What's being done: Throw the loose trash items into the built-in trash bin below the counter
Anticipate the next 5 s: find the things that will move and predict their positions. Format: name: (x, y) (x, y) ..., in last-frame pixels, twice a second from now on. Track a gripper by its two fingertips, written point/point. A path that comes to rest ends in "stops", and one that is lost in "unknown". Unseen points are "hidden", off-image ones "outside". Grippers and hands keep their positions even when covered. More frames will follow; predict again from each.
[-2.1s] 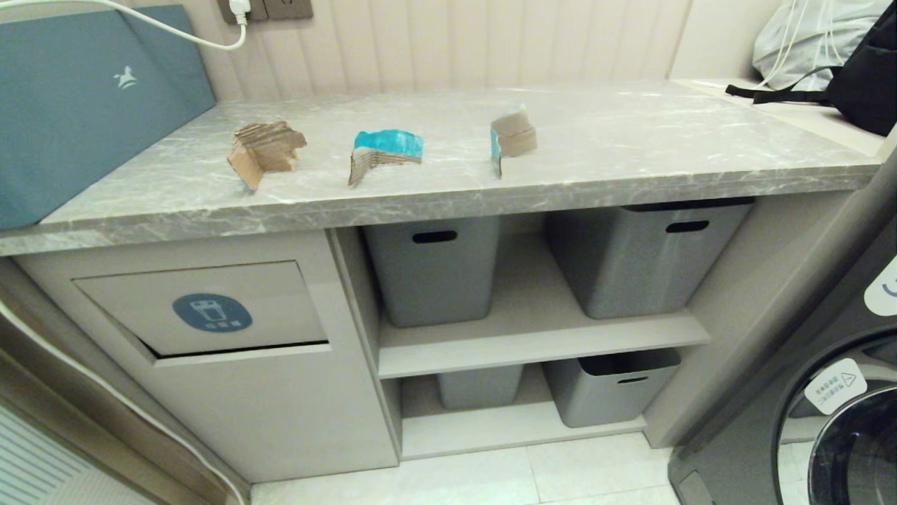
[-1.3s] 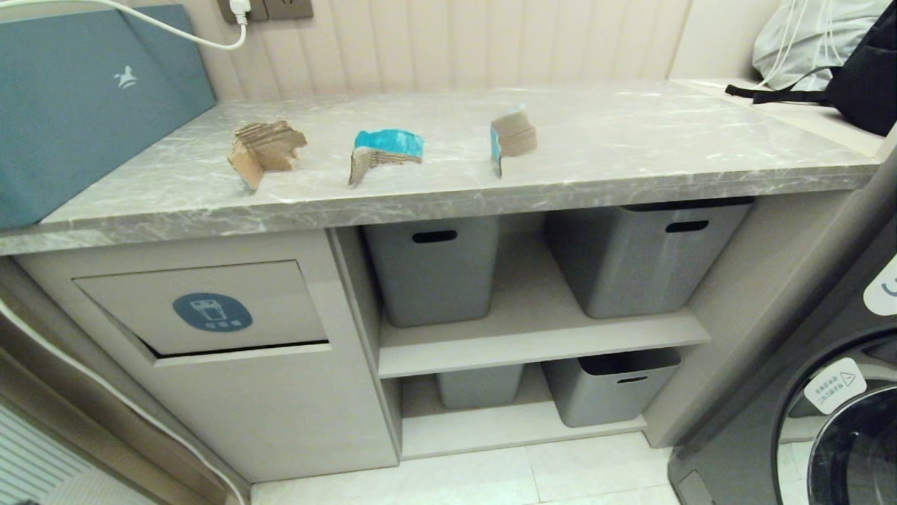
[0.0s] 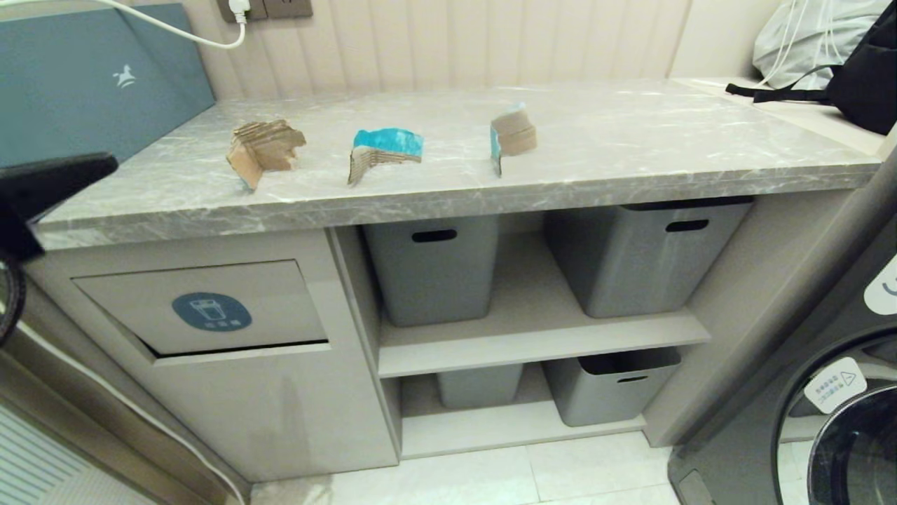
brown cardboard scrap: (265, 150) (265, 150) (265, 150) (265, 150) (265, 150) (265, 150) (265, 150) (246, 150) (227, 150) (91, 220) (53, 386)
robot's left gripper: (111, 150)/(114, 150) (152, 143)/(156, 143) (137, 153)/(193, 158) (146, 149)/(220, 154) (183, 139)/(257, 144) (210, 142)/(281, 147) (226, 147)/(284, 152) (256, 151)/(260, 151) (223, 156)/(227, 157) (98, 227)/(102, 228) (38, 394)/(44, 395)

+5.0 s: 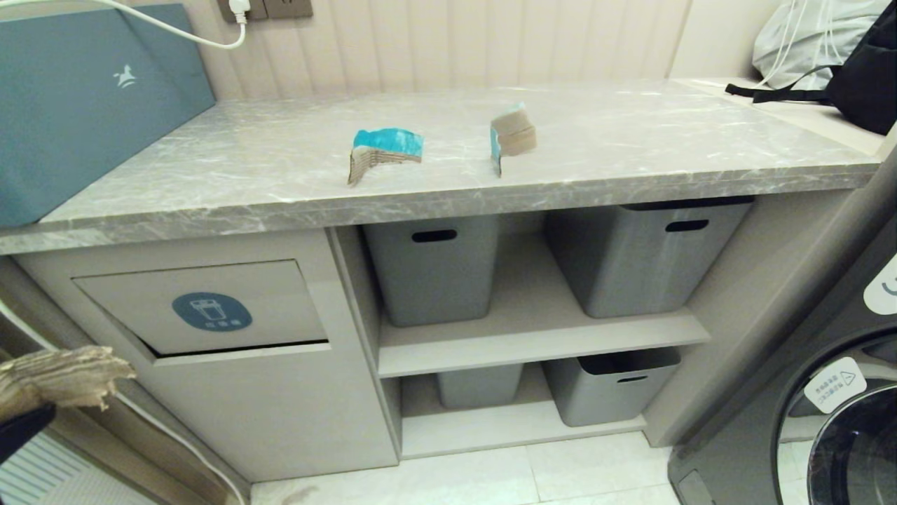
brown cardboard scrap: (53, 386) (74, 399) (110, 394) (149, 384) (188, 373) (220, 354) (238, 342) (246, 328) (252, 315) (259, 304) hidden
trash bin flap with blue label: (207, 307) (207, 307) (207, 307) (207, 307) (207, 307) (207, 307) (207, 307) (209, 301) (211, 290) (213, 281) (213, 280)
robot's left gripper: (38, 394)/(44, 395) (56, 409)/(62, 409) (101, 415)/(106, 415) (142, 396)/(146, 396) (180, 381)/(184, 381) (214, 361)/(217, 361) (230, 348)/(233, 348) (240, 327)/(243, 327) (250, 318)/(253, 318) (251, 305)/(254, 306) (241, 302)/(272, 303)

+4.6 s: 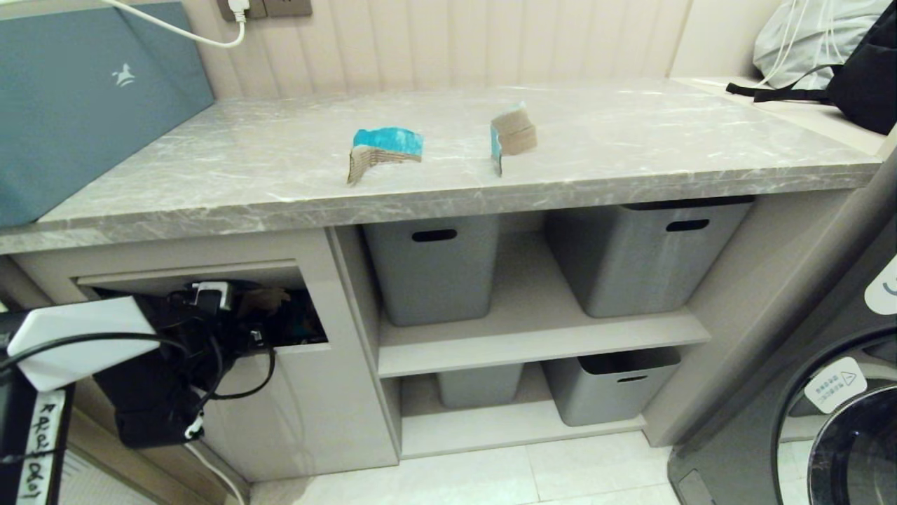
trash bin flap with blue label: (213, 281) (213, 280) (212, 285) (208, 301) stops
robot's left gripper: (252, 305)/(256, 305) (239, 301)/(274, 302) (225, 302)/(274, 303) (205, 309)/(264, 310) (197, 323)/(226, 323) (183, 322)/(186, 322) (174, 314)/(178, 315) (178, 276)/(181, 278) (189, 208)/(192, 209) (221, 166)/(255, 188) (256, 151)/(311, 183)

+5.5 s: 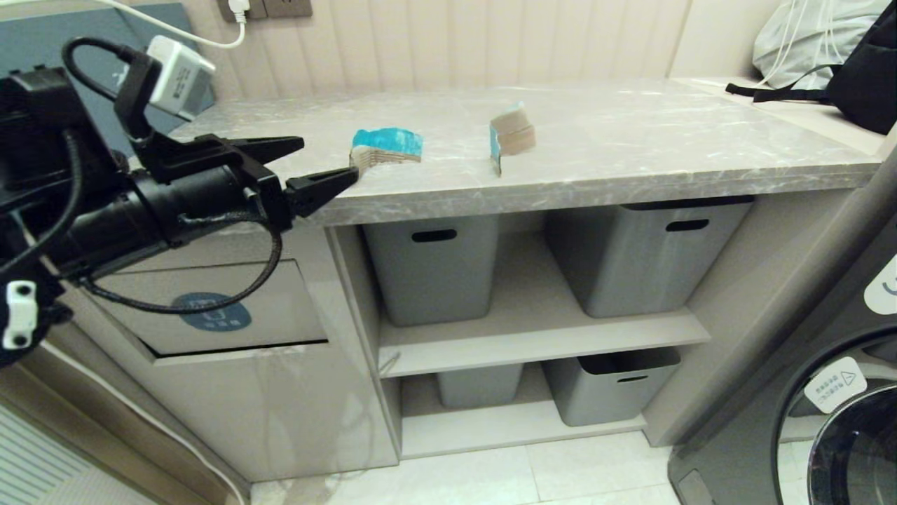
blue-topped cardboard scrap: (384, 150) (384, 150) (379, 155) (370, 163) (338, 195) (241, 287) (172, 344) (184, 340) (216, 337) (243, 328) (257, 311)
trash bin flap with blue label: (207, 307) (207, 307) (207, 307) (207, 307) (207, 307) (207, 307) (207, 307) (207, 307) (208, 306) (210, 300) (212, 288)
robot's left gripper: (302, 132)/(361, 165) (336, 141)/(393, 172) (359, 144)/(392, 162) (372, 151)/(374, 152) (329, 196)/(331, 198) (215, 307)/(218, 309) (144, 358)/(148, 359) (164, 359)/(167, 359) (199, 343)/(202, 343) (229, 331)/(232, 331) (246, 315)/(249, 316)

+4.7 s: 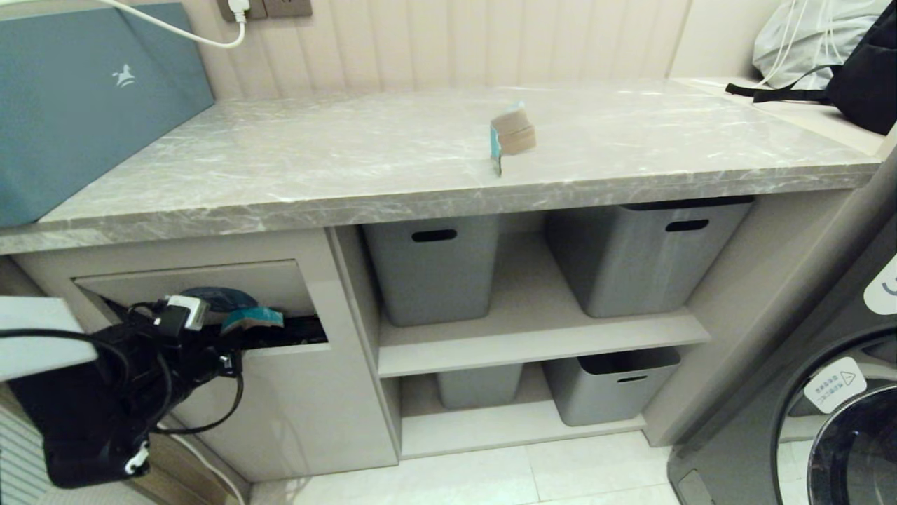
blue-topped cardboard scrap: (251, 321) (260, 306) (274, 317) hidden hidden hidden hidden hidden hidden hidden hidden
robot's left gripper: (237, 325)/(239, 325) (246, 307)/(248, 308) (249, 305)/(255, 306) (233, 303)/(270, 308) (213, 309)/(264, 316) (196, 310)/(243, 316) (194, 326)/(197, 326) (217, 326)/(220, 326) (272, 345)/(275, 347) (225, 398)/(227, 400) (124, 475)/(127, 477)

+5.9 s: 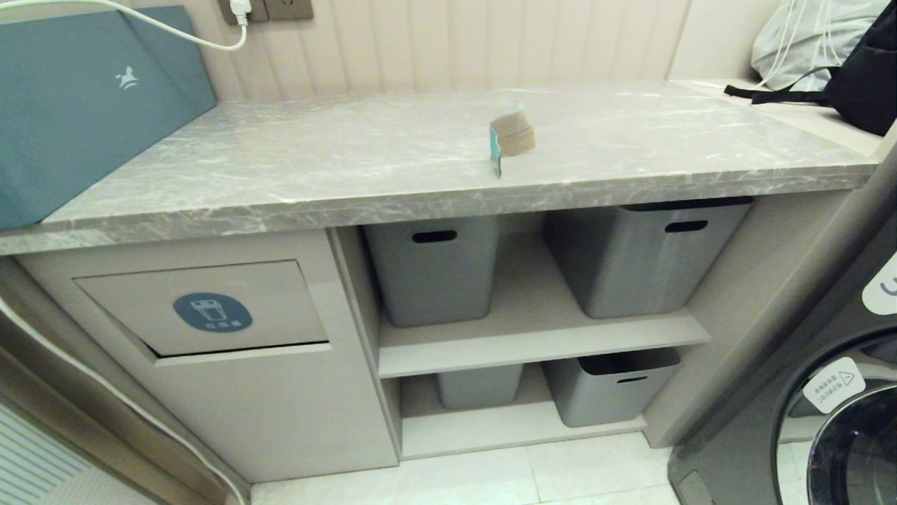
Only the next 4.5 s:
robot's right gripper: outside outside outside outside outside outside (834, 199)/(835, 197) (675, 152)/(676, 150) (557, 149)/(558, 148) (500, 148)/(509, 142)

